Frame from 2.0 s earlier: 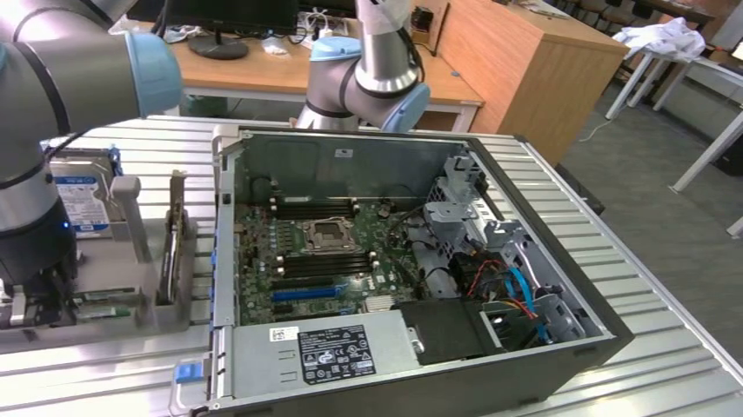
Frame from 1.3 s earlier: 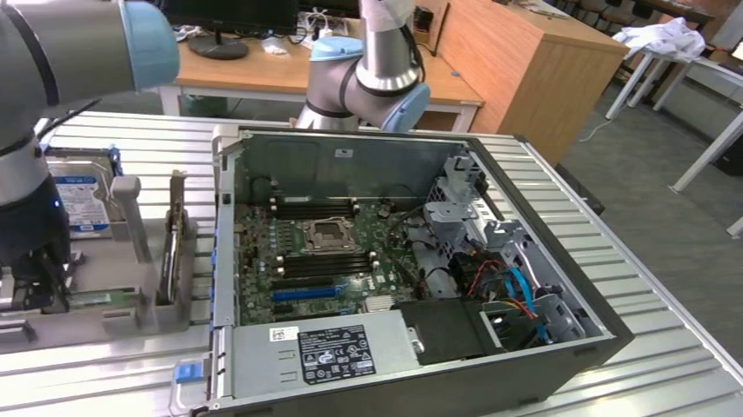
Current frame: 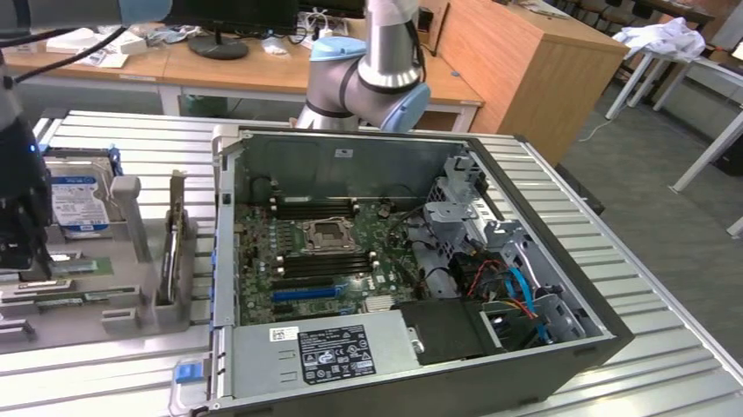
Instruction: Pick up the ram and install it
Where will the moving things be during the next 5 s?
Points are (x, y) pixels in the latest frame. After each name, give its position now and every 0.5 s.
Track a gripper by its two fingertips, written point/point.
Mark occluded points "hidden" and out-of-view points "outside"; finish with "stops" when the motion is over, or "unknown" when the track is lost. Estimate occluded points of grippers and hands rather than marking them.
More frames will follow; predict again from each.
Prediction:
green RAM stick: (31, 271) (25, 259) (18, 246) (11, 231) (5, 217) (1, 203) (3, 196) (9, 193) (15, 191) (21, 189) (50, 189)
black robot gripper: (35, 279)/(37, 273) (28, 268)/(31, 262) (20, 254)/(24, 248) (13, 239)/(17, 234) (7, 225)/(10, 219) (2, 211)/(5, 205) (4, 204)/(7, 198) (11, 201)/(14, 196) (18, 199)/(22, 193) (26, 197)/(29, 191) (57, 196)/(59, 191)

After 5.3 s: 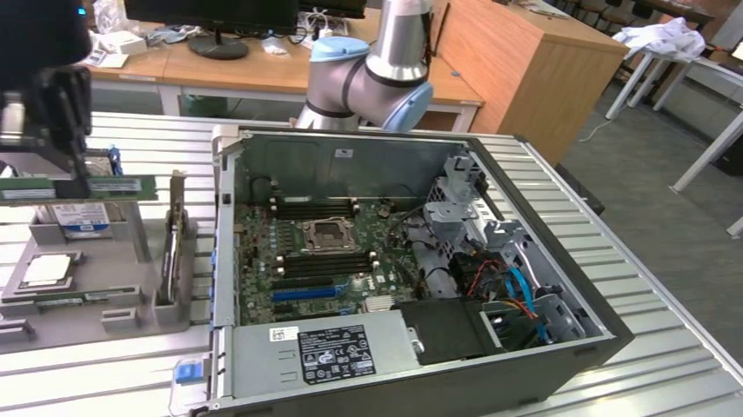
green RAM stick: (65, 189) (97, 189) (128, 189) (154, 189) (180, 189) (206, 189) (231, 189) (256, 189) (281, 190) (305, 190) (326, 190)
black robot gripper: (72, 196)/(74, 191) (105, 196)/(107, 191) (136, 196)/(138, 191) (161, 196)/(162, 191) (187, 196)/(188, 191) (213, 196)/(214, 191) (238, 196)/(239, 191) (263, 196)/(263, 191) (288, 196)/(288, 191) (312, 196)/(312, 191) (334, 196)/(333, 191)

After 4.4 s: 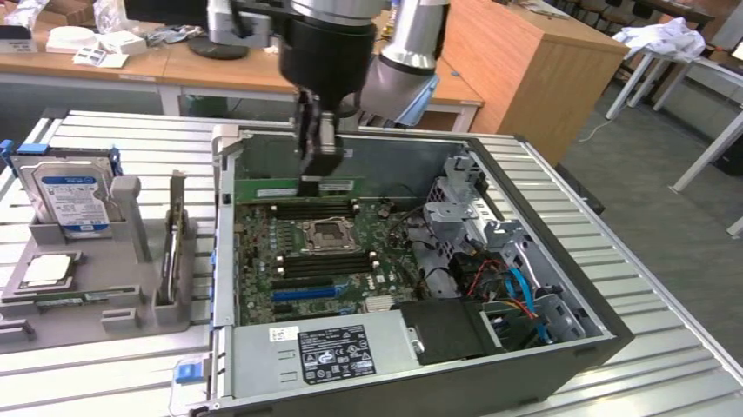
green RAM stick: (301, 190) (322, 190) (343, 190) (361, 190) (363, 188) (362, 186) (362, 187) (362, 189) (362, 192) (361, 194) (360, 198)
black robot gripper: (308, 196)/(308, 191) (329, 196)/(329, 191) (351, 196)/(350, 191) (369, 196)/(368, 191) (372, 193)/(371, 189) (371, 192)/(370, 188) (371, 193)/(370, 188) (370, 195)/(369, 191) (369, 198)/(368, 193) (369, 200)/(367, 195) (368, 204)/(367, 199)

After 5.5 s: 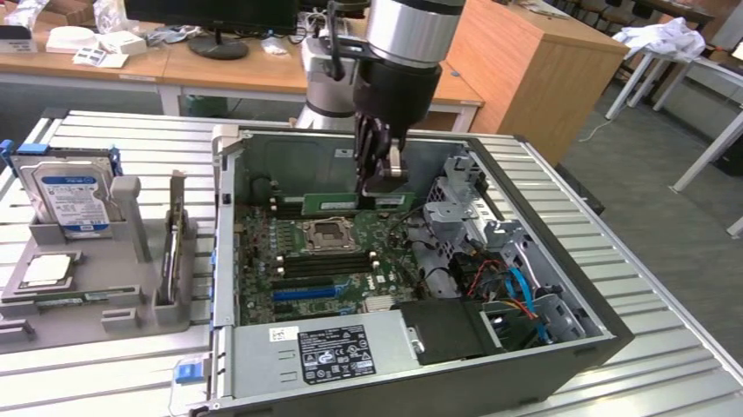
green RAM stick: (358, 204) (355, 215) (352, 224) (349, 226) (345, 222) (342, 220) (341, 224) (340, 229) (339, 234) (337, 238) (336, 242)
black robot gripper: (366, 208)/(365, 204) (362, 220)/(361, 215) (359, 229)/(358, 224) (357, 231)/(356, 227) (353, 228)/(352, 224) (349, 226)/(348, 221) (348, 230)/(347, 225) (347, 234)/(346, 230) (346, 239)/(345, 234) (344, 243)/(344, 238) (343, 247)/(343, 242)

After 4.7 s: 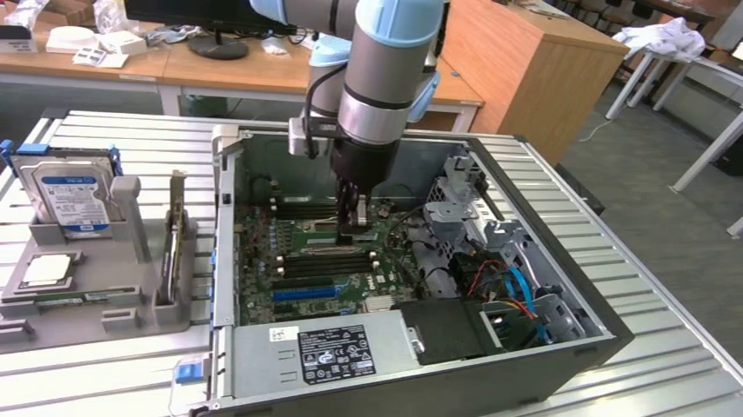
green RAM stick: (337, 240) (336, 244) (335, 248) (334, 253) (331, 254) stops
black robot gripper: (344, 244)/(344, 240) (343, 249)/(342, 244) (342, 253)/(341, 248) (341, 257)/(340, 253) (338, 259)/(338, 254) stops

